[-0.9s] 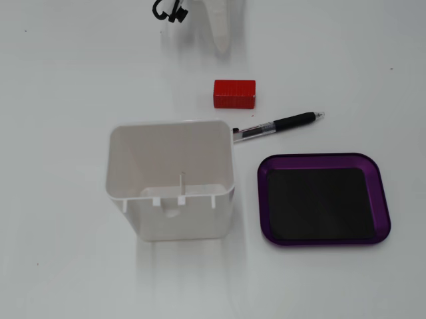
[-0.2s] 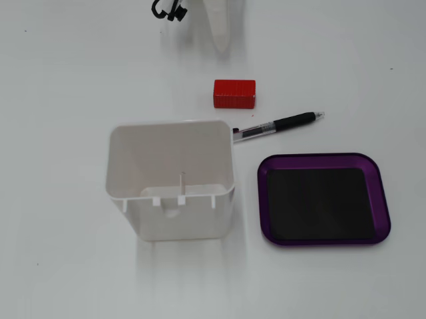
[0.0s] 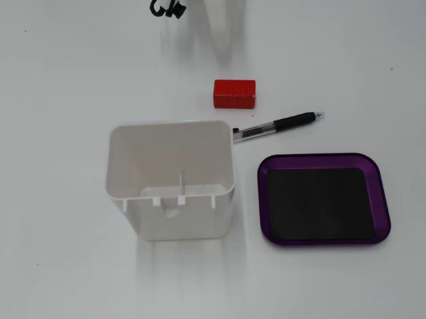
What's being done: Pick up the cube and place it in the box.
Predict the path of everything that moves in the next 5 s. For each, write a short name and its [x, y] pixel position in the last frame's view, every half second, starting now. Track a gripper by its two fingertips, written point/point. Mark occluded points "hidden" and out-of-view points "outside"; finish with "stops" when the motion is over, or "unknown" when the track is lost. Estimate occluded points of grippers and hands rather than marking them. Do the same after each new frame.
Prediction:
red rectangular block: [234, 94] [234, 94] [234, 94] [234, 94] [234, 93] [235, 88] [241, 71] [318, 62] [345, 139] [345, 158] [345, 169]
white robot gripper: [221, 50]/[222, 47] [225, 62]/[228, 41] [225, 92]/[234, 61] [220, 101]/[234, 68] [241, 110]/[241, 84] [243, 109]/[242, 86] [252, 90]/[250, 70] [343, 76]/[325, 57] [370, 151]/[351, 133] [368, 170]/[350, 151] [370, 133]/[346, 116]

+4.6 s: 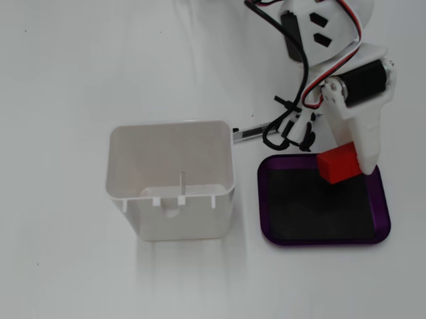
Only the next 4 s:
red rectangular block: [345, 162] [346, 171] [346, 180] [347, 185] stops
white robot gripper: [367, 174]/[350, 155] [371, 123]/[346, 106] [374, 72]/[341, 57] [341, 43]/[312, 31] [254, 47]/[247, 42] [218, 57]/[219, 54] [218, 61]/[218, 57] [219, 57]/[219, 54] [220, 54]/[220, 51]

